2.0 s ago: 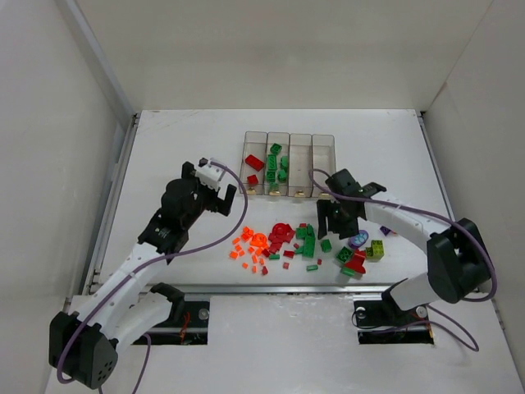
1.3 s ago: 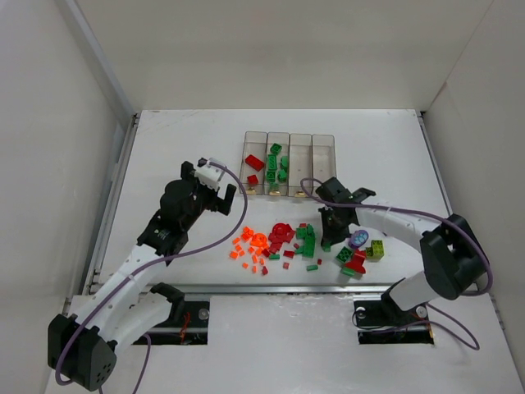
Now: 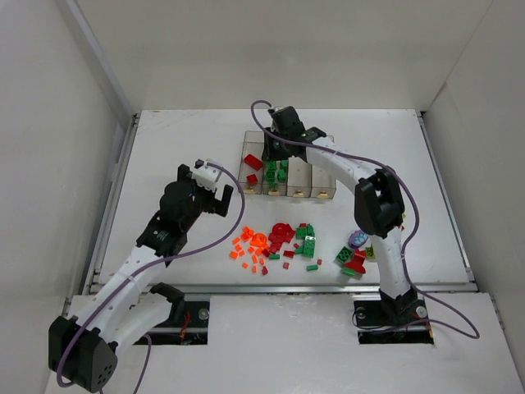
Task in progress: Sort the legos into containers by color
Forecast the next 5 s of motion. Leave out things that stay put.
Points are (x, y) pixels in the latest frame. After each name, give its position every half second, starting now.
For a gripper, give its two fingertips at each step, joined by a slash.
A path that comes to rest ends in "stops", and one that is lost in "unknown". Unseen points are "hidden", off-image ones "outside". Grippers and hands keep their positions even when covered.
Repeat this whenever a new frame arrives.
long green brick: (309, 246) (309, 246) (309, 246) (309, 246) (309, 246) (309, 246) (310, 246) (311, 246) (297, 212) (272, 152) (275, 157)
robot's right gripper: (264, 158)/(268, 158) (267, 158)/(271, 158) (277, 174)/(281, 174) (281, 171)/(287, 171) (277, 160)/(294, 158) (298, 235)/(320, 232) (305, 253)/(325, 253) (307, 249)/(315, 248) (305, 229)/(313, 228) (268, 152)/(275, 151) (273, 157)/(280, 157)

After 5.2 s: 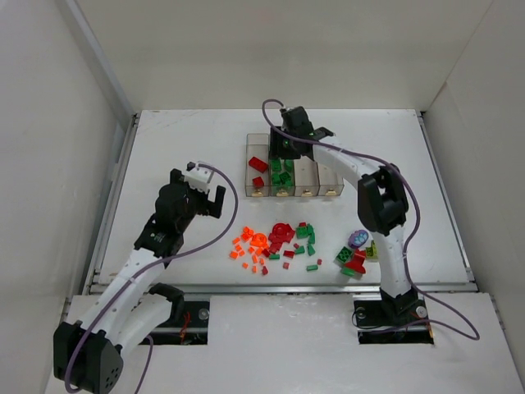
rounded red lego piece: (281, 230) (281, 230) (281, 230) (280, 230) (279, 230) (279, 229) (281, 226) (282, 220) (271, 190) (260, 160) (257, 165)
robot's right gripper: (271, 156)/(283, 156) (274, 160)/(289, 158) (275, 214)/(287, 206) (278, 226)/(286, 220) (280, 227)/(283, 225) (279, 227)/(281, 226) (283, 222)/(285, 221) (284, 217)/(286, 216) (275, 188)/(277, 187) (264, 156)/(266, 156) (256, 159)/(267, 158)

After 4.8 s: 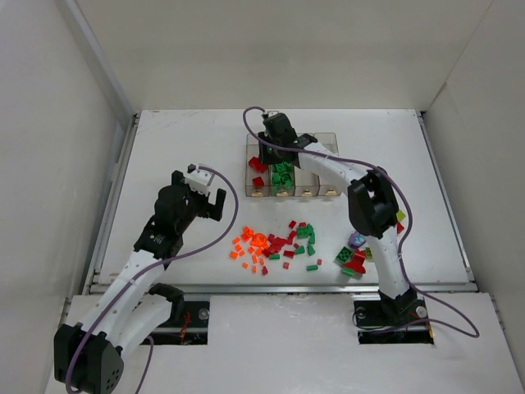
rounded red lego piece: (258, 163) (256, 168) (254, 172) (253, 175) (253, 175) (253, 175) hidden hidden (253, 175) stops
robot's left gripper: (195, 184)/(224, 197) (195, 184)/(224, 197) (197, 185)/(226, 197) (208, 190)/(235, 197) (212, 192)/(239, 199) (218, 171)/(244, 189) (243, 192)/(252, 222) (269, 204)/(258, 232) (282, 218)/(271, 239) (282, 227)/(276, 240) (280, 231)/(273, 244)
robot's right gripper: (260, 160)/(265, 159) (258, 155)/(271, 154) (285, 138)/(313, 134) (311, 180)/(340, 182) (324, 190)/(352, 196) (320, 207)/(347, 212) (314, 226)/(341, 229) (300, 209)/(327, 209) (319, 192)/(342, 193) (324, 195)/(346, 195) (325, 196)/(347, 195)

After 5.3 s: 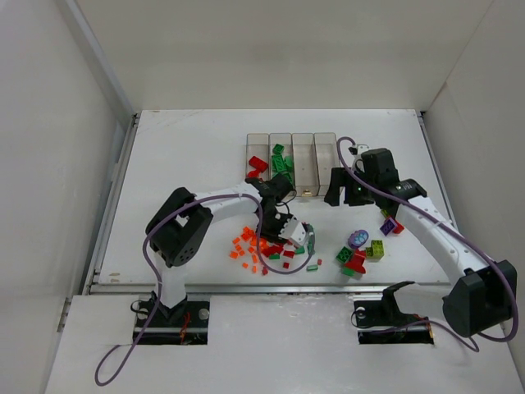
small red brick: (275, 240) hidden hidden (256, 161) stops
robot's left gripper: (278, 234)/(273, 242) (277, 234)/(275, 239) (269, 185)/(270, 191) (261, 150)/(263, 154) (254, 144)/(265, 159) (250, 151)/(262, 168) (253, 157)/(262, 170) (233, 134)/(244, 163) (223, 144)/(242, 169) (239, 204)/(234, 230) (255, 210)/(242, 226)
robot's right gripper: (325, 199)/(347, 197) (326, 198)/(347, 197) (323, 191)/(345, 190) (320, 190)/(341, 190) (309, 197)/(330, 195) (304, 201)/(326, 200) (303, 201)/(325, 201) (296, 207)/(319, 205) (294, 212)/(317, 207) (290, 212)/(313, 207) (292, 210)/(314, 204)

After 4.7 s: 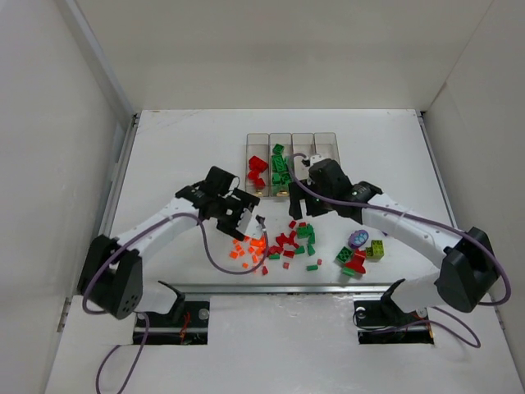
small orange lego piece: hidden hidden hidden hidden hidden hidden (306, 161) (309, 169) (306, 176) stops
robot's left gripper: (250, 204)/(241, 225) (255, 208)/(243, 222) (252, 220)/(239, 231) (250, 226)/(245, 231) (250, 226)/(246, 229) (269, 191)/(268, 196) (311, 159)/(312, 163) (308, 161)/(311, 170) (304, 159)/(308, 170) (238, 122)/(259, 146) (194, 124)/(228, 138)
robot's right gripper: (290, 212)/(313, 206) (294, 212)/(317, 205) (296, 213)/(319, 206) (296, 213)/(319, 206) (296, 213)/(319, 207) (306, 195)/(330, 193) (336, 162)/(361, 168) (338, 166)/(363, 170) (337, 167)/(365, 171) (371, 158)/(398, 169) (391, 168)/(415, 185)

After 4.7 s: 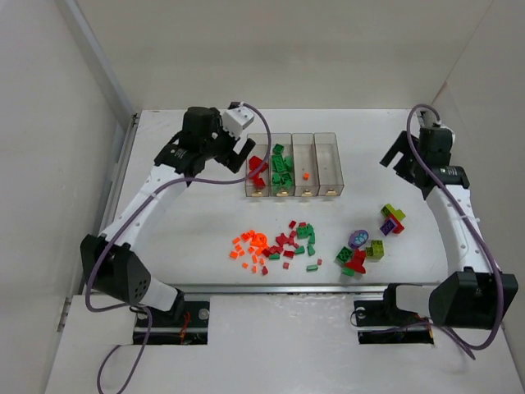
robot's left gripper: (222, 135)/(246, 156) (193, 144)/(227, 157) (214, 171)/(243, 183) (221, 193)/(247, 204) (222, 190)/(248, 202) stops
robot's right gripper: (385, 160)/(410, 175) (390, 174)/(412, 192) (385, 183)/(408, 200) (384, 185)/(406, 203) (384, 193)/(405, 210) (381, 201)/(402, 218) (379, 208)/(399, 225) (378, 212)/(396, 226) (387, 219)/(388, 219) (383, 203)/(401, 214) (380, 193)/(404, 205)

